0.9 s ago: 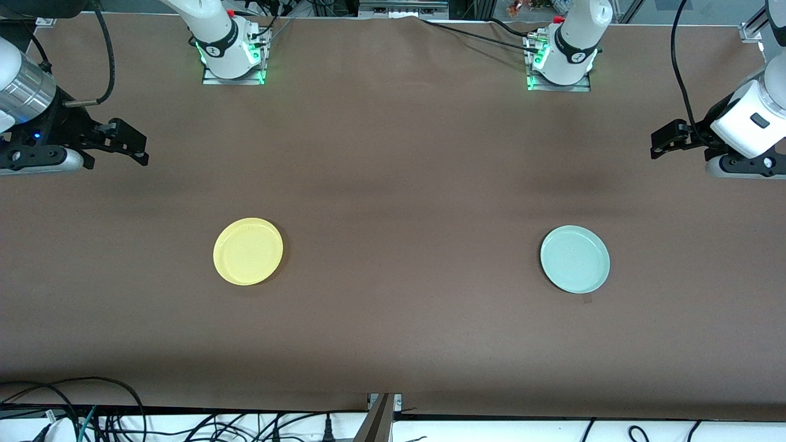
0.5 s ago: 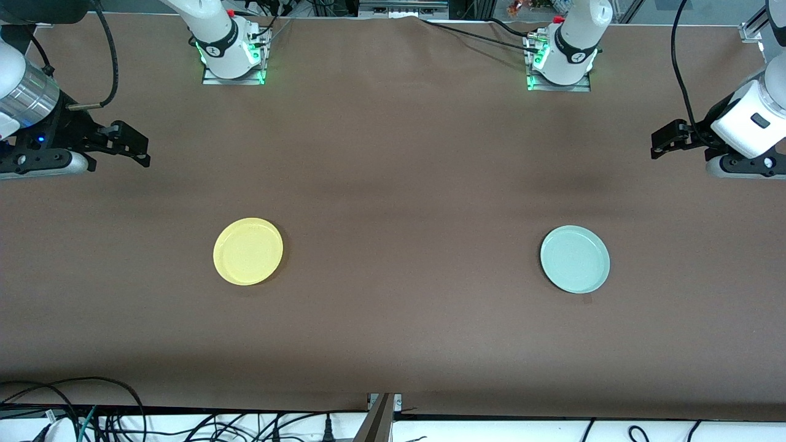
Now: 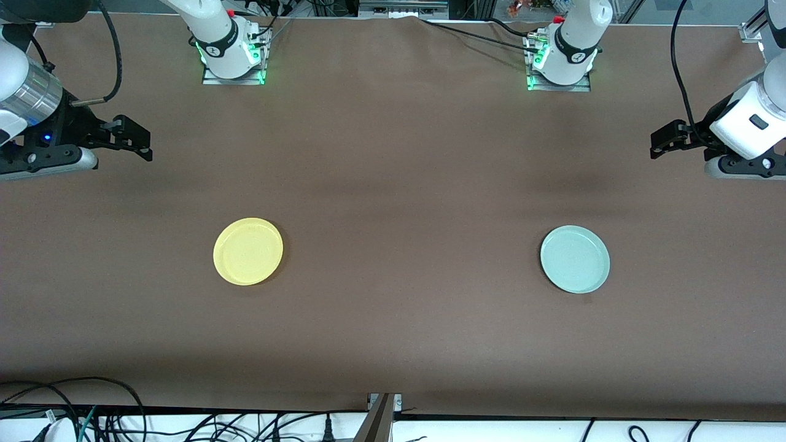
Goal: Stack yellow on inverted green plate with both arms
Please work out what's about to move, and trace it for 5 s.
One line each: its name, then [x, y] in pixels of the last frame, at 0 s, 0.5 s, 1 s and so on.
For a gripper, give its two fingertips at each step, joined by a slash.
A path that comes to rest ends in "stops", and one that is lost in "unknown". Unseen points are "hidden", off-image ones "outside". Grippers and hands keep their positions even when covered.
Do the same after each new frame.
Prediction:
pale green plate: [575, 259] [575, 259] [575, 259] [575, 259] [575, 259] [574, 259] [574, 260] [573, 261] [560, 249] [502, 228] [481, 216]
robot's left gripper: [653, 154]/[703, 155] [651, 155]/[700, 157] [632, 183]/[677, 185] [620, 252]/[658, 263] [588, 267]/[619, 284] [591, 271]/[612, 283] [599, 277]/[602, 278] [604, 278]/[605, 279] [581, 263]/[582, 264] [517, 227]/[518, 227] [487, 205]/[487, 205]
robot's right gripper: [99, 165]/[148, 158] [103, 161]/[152, 153] [104, 160]/[152, 152] [106, 161]/[154, 153] [114, 167]/[161, 159] [115, 168]/[162, 160] [118, 170]/[164, 162] [141, 196]/[183, 189] [183, 235]/[217, 230] [198, 252]/[226, 247] [211, 254]/[219, 253]

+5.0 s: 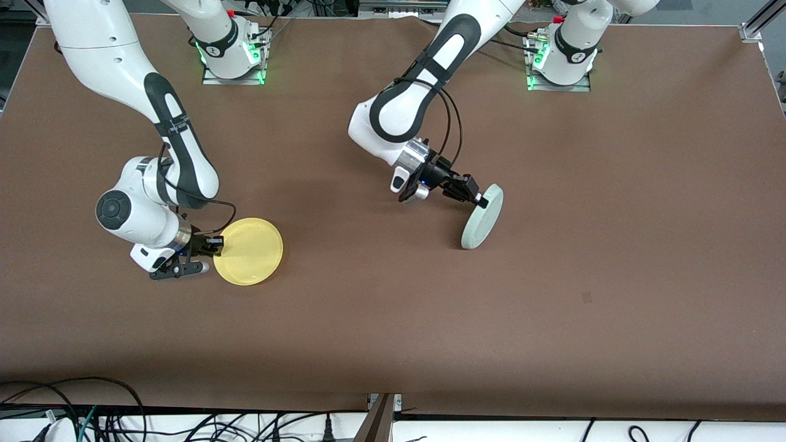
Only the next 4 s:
yellow plate: [248, 252] [249, 250] [243, 253] [322, 244] [404, 234] [439, 223] [454, 219] stops
pale green plate: [481, 216] [451, 209] [456, 219] [456, 220] [456, 220] [456, 220] hidden hidden hidden
robot's left gripper: [487, 205]/[487, 205] [443, 203]/[453, 204] [403, 203]/[434, 204] [454, 234]/[493, 231] [589, 230]/[638, 228] [652, 179]/[704, 179] [672, 172]/[722, 170] stops
robot's right gripper: [211, 254]/[219, 253] [213, 255]/[214, 255] [204, 259]/[204, 258] [248, 253]/[249, 253] [369, 229]/[370, 229] [424, 196]/[424, 196] [423, 207]/[423, 207] [416, 206]/[437, 212] [324, 219]/[360, 228]

